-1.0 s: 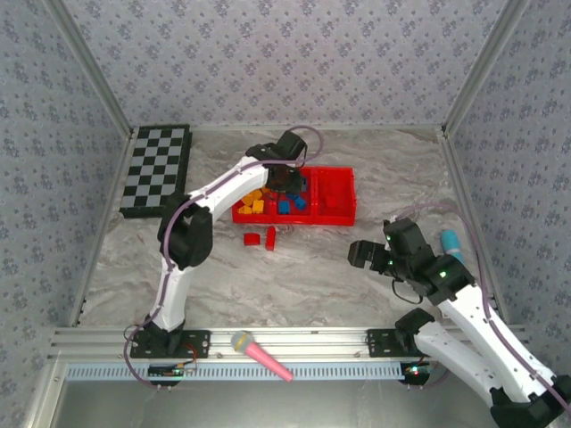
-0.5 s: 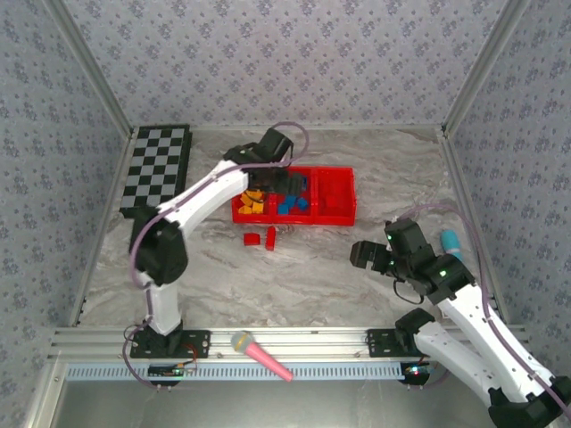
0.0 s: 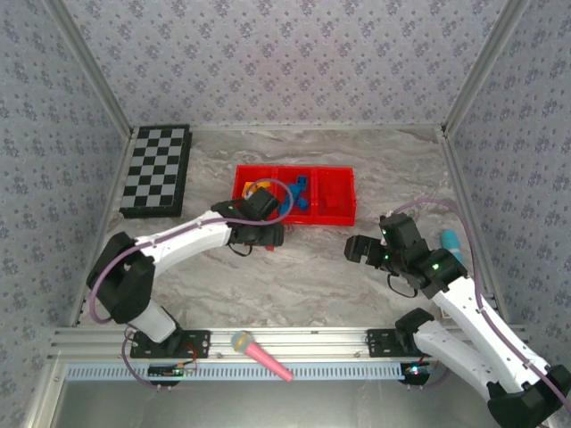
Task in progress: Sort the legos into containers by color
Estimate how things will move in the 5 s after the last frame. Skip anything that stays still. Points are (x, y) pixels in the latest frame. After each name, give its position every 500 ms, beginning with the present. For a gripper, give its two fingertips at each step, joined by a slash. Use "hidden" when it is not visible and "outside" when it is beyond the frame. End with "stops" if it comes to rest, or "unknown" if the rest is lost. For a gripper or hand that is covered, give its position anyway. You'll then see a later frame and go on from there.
long red lego brick: (270, 238) (270, 238) (274, 238) (287, 230) (306, 217) (324, 203) (332, 198) stops
robot's left gripper: (250, 235)/(275, 235) (264, 238)/(281, 238) (270, 236)/(280, 236) (285, 241)/(292, 242) (329, 186)/(335, 187) (326, 188)/(343, 189) (306, 183)/(334, 188) (243, 229)/(273, 234) (226, 238)/(254, 237) (237, 242)/(257, 241) (241, 241)/(252, 240)
robot's right gripper: (351, 247)/(382, 254) (350, 247)/(381, 254) (351, 249)/(382, 256) (352, 251)/(384, 258) (362, 253)/(394, 261) (369, 255)/(401, 264) (368, 255)/(401, 263) (361, 250)/(392, 259) stops

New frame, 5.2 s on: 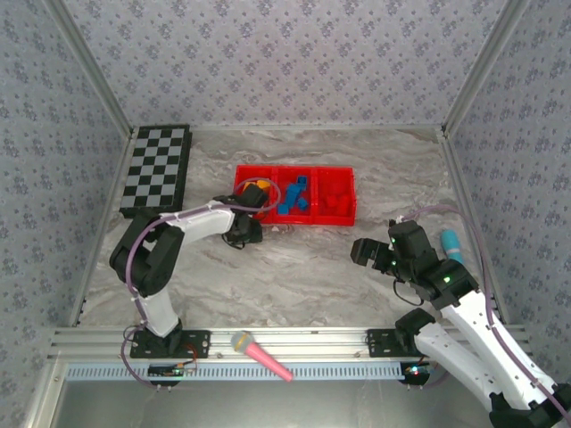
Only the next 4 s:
robot's left gripper: (243, 239)/(253, 238) (246, 231)/(257, 230) (279, 204)/(290, 204) (317, 185)/(328, 185) (315, 184)/(343, 185) (268, 185)/(298, 188) (183, 216)/(218, 218) (149, 237)/(184, 231) (161, 210)/(193, 208)
robot's right gripper: (357, 248)/(388, 257) (357, 249)/(388, 257) (358, 249)/(389, 258) (365, 258)/(397, 266) (367, 260)/(398, 269) (364, 242)/(395, 250) (386, 208)/(418, 214) (375, 208)/(406, 208) (380, 207)/(411, 208)

